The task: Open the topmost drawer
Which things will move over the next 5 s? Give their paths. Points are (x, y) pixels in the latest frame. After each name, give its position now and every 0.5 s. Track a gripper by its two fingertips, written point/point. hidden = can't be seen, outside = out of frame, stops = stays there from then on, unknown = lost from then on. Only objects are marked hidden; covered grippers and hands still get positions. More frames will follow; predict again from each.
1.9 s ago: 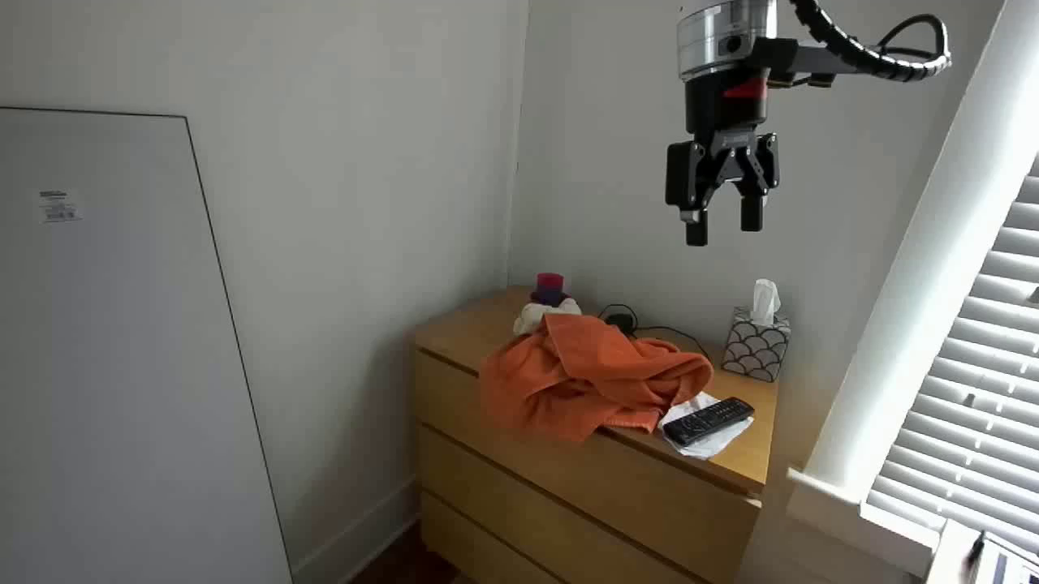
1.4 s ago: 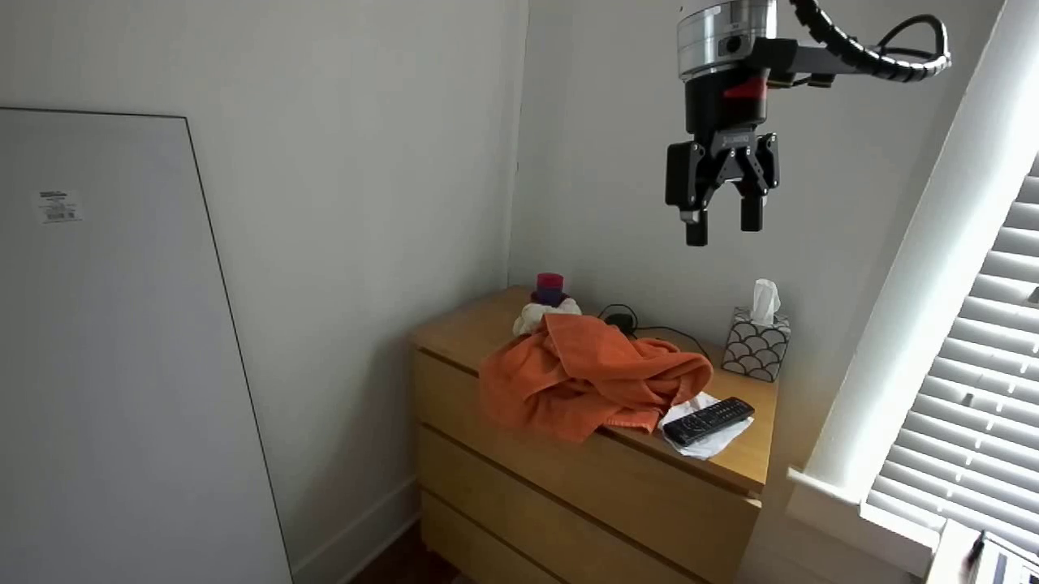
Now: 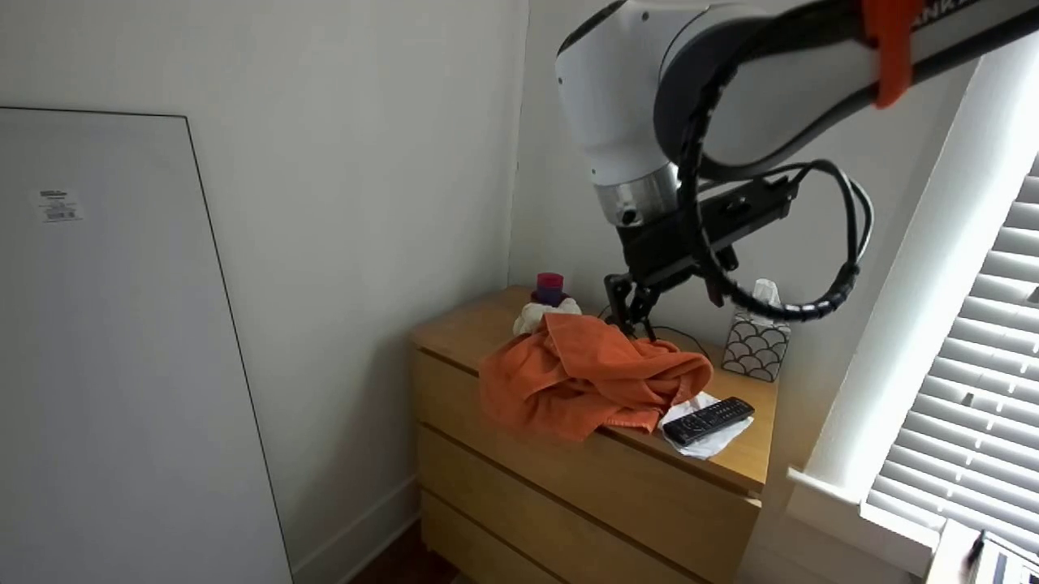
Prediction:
gripper: (714, 300)/(654, 332) (678, 367)/(631, 404) (659, 400)/(620, 439) (653, 416)/(615, 456) (639, 461)/(606, 501) (638, 468)/(609, 506) (635, 465)/(608, 503) (639, 461)/(613, 500) (638, 460)/(613, 500) (643, 456)/(620, 498) (641, 446)/(620, 489)

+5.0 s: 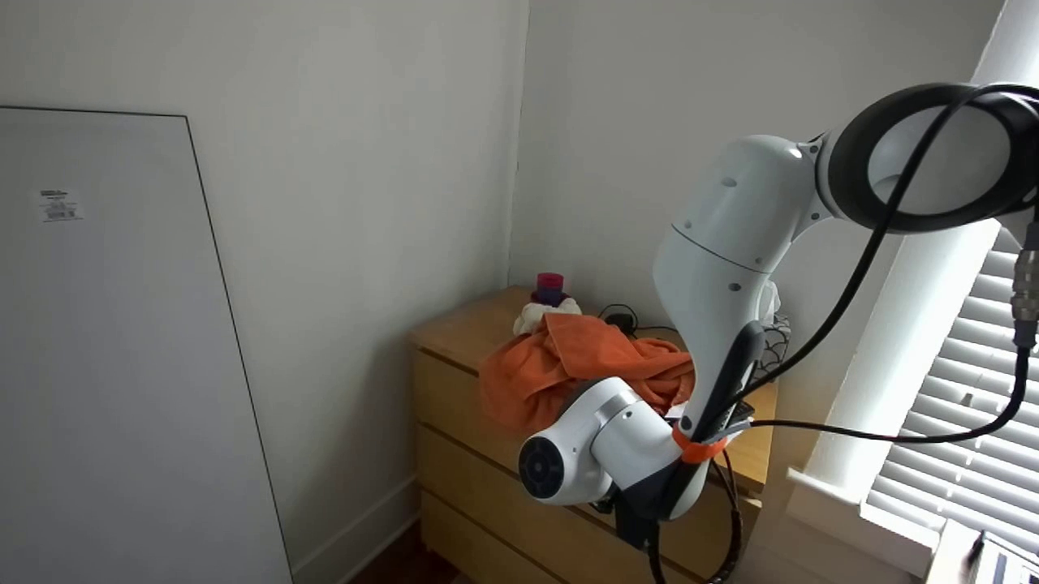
light wooden drawer: (575, 466) (575, 466) (575, 466) (573, 467) (567, 471) (553, 477) (543, 482) stops
gripper: (641, 446)/(620, 489) (638, 445)/(620, 487) (634, 448)/(615, 490) (633, 449)/(614, 493) (626, 459)/(610, 506) (610, 486)/(594, 540) (587, 518)/(571, 581) (545, 548)/outside (583, 463)/(552, 512) (624, 437)/(604, 465) (622, 478)/(620, 481)

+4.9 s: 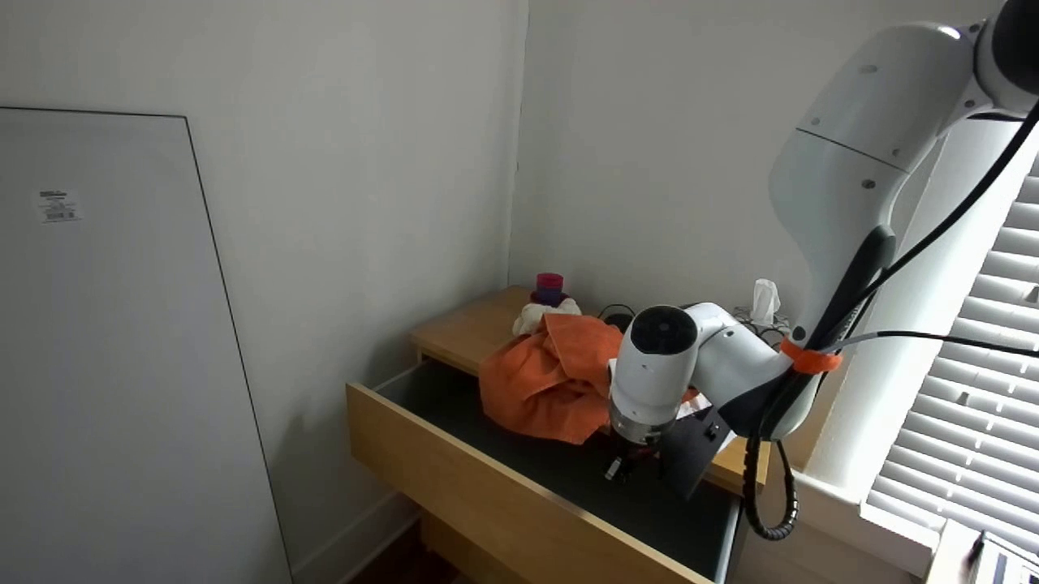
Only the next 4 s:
light wooden drawer: (537, 485) (537, 485) (537, 485) (531, 489) (524, 493) (516, 498) stops
gripper: (625, 470)/(620, 477) (609, 497)/(609, 497) (606, 525)/(606, 525) (601, 536)/(601, 536) (590, 554)/(590, 554) (580, 567)/(580, 567) (557, 523)/(557, 523) (611, 443)/(597, 462) (662, 385)/(638, 418)

